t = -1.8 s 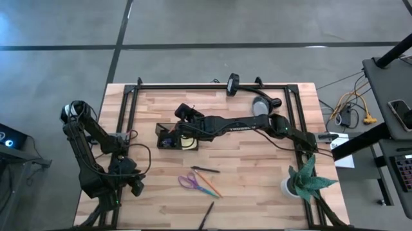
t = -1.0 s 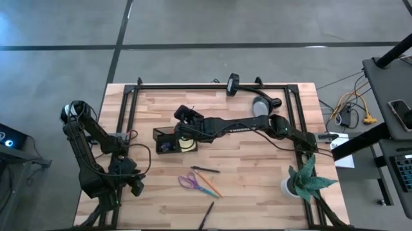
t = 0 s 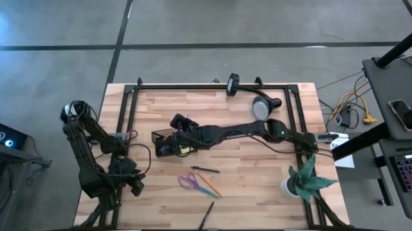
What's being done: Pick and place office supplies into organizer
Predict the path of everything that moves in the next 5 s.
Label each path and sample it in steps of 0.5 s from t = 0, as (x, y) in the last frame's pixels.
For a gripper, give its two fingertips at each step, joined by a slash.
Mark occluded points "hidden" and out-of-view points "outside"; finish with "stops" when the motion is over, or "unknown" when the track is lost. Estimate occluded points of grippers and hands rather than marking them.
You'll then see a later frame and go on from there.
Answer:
yellow-orange pencil: (176, 127) (169, 135) stops
black desk lamp: (254, 98) (254, 98) (254, 98) (254, 98) (254, 98) (254, 98) (254, 98) (254, 98) (256, 97) (261, 94) (258, 92)
robot's left gripper: (141, 171)/(144, 175) (141, 172)/(144, 175) (141, 172)/(144, 176) (144, 167)/(147, 171) (145, 161)/(148, 165) (146, 157)/(150, 160) (145, 154)/(149, 156) (145, 156)/(149, 158) stops
robot's right gripper: (185, 119)/(184, 118) (180, 126)/(178, 124) (185, 120)/(183, 118) (228, 105)/(231, 103) (241, 88)/(244, 86) (238, 81)/(244, 80) (228, 82)/(238, 82) (230, 84)/(241, 84) (231, 90)/(235, 89) (236, 98)/(239, 96) (236, 116)/(238, 113)

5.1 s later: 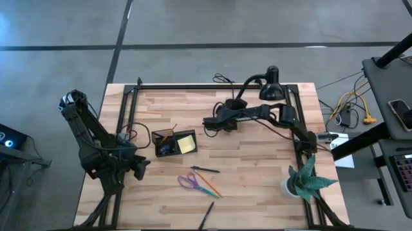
black desk lamp: (257, 92) (252, 93) (250, 101) (248, 109) (244, 122) (239, 134) stops
robot's right gripper: (235, 117)/(236, 114) (230, 120)/(232, 115) (229, 131)/(231, 122) (231, 140)/(231, 130) (226, 151)/(227, 139) (224, 151)/(226, 140) (211, 153)/(213, 141) (213, 140)/(217, 128) (214, 123)/(221, 112) (218, 114)/(224, 104) (229, 118)/(235, 108)

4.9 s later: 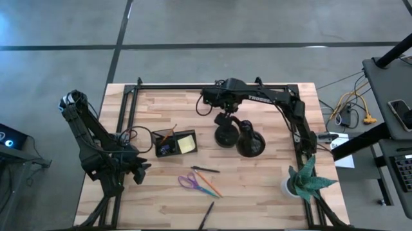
black desk lamp: (241, 137) (240, 137) (240, 137) (240, 137) (240, 137) (240, 137) (240, 137) (241, 135) (242, 133) (242, 132) (240, 126)
robot's right gripper: (227, 117)/(233, 107) (229, 113)/(236, 104) (223, 104)/(232, 98) (225, 119)/(233, 110) (229, 148)/(237, 139) (250, 177)/(258, 170) (237, 176)/(245, 171) (232, 163)/(240, 160) (227, 153)/(235, 150) (224, 148)/(232, 145) (225, 139)/(233, 137)

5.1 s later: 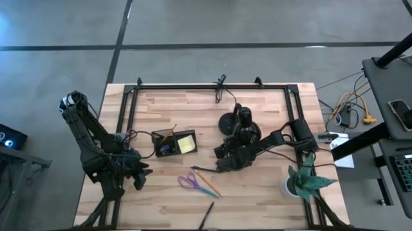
black desk lamp: (240, 125) (242, 119) (243, 113) (242, 111) (239, 110) stops
robot's left gripper: (149, 166)/(152, 170) (149, 167)/(152, 171) (149, 167)/(152, 171) (149, 167)/(152, 171) (149, 167)/(152, 171) (149, 167)/(152, 171) (150, 167)/(152, 171) (152, 171)/(155, 176) stops
robot's right gripper: (225, 138)/(233, 135) (228, 131)/(236, 128) (232, 125)/(240, 122) (231, 124)/(238, 121) (214, 139)/(220, 133) (203, 154)/(208, 146) (184, 159)/(186, 149) (212, 170)/(213, 161) (209, 175)/(210, 165) stops

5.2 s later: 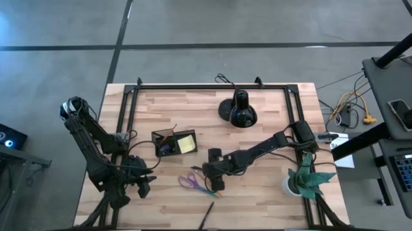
black pen: (205, 169) (205, 171) (203, 173) (176, 160) (158, 140) (157, 131) (156, 130) (155, 130) (157, 132) (163, 136) (162, 136)
robot's left gripper: (153, 172)/(156, 177) (153, 172)/(156, 177) (153, 172)/(155, 176) (153, 171)/(156, 175) (147, 151)/(150, 155) (143, 132)/(146, 134) (141, 127)/(144, 129) (142, 126)/(145, 128) (144, 127)/(147, 129) (145, 129)/(148, 130) (148, 132)/(151, 134)
robot's right gripper: (207, 174)/(207, 165) (209, 175)/(208, 172) (207, 173)/(207, 173) (181, 161)/(181, 161) (159, 137)/(159, 137) (161, 134)/(161, 134) (159, 131)/(159, 131) (159, 131)/(159, 130) (158, 133)/(158, 132) (161, 136)/(161, 133) (174, 137)/(175, 133)

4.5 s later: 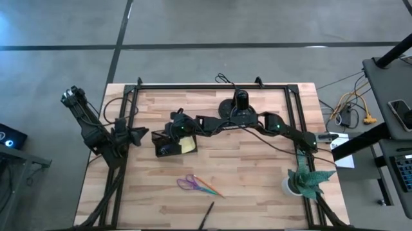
orange pencil: (209, 187) (209, 187) (209, 187) (208, 187) (207, 187) (206, 187) (205, 185) (204, 184) (195, 173) hidden hidden
robot's left gripper: (145, 129)/(148, 130) (148, 132)/(151, 134) (158, 146)/(160, 149) (164, 165)/(166, 170) (164, 168)/(166, 173) (164, 169)/(166, 174) (164, 168)/(166, 173) (164, 167)/(165, 173) (158, 155)/(160, 160) (154, 155)/(156, 159) (158, 161)/(161, 164)
robot's right gripper: (161, 136)/(161, 133) (174, 137)/(175, 133) (207, 176)/(206, 169) (202, 181)/(205, 174) (198, 182)/(201, 175) (200, 184)/(203, 178) (202, 177)/(202, 177) (194, 177)/(194, 177) (175, 163)/(175, 163) (197, 157)/(197, 156) (206, 168)/(207, 164)

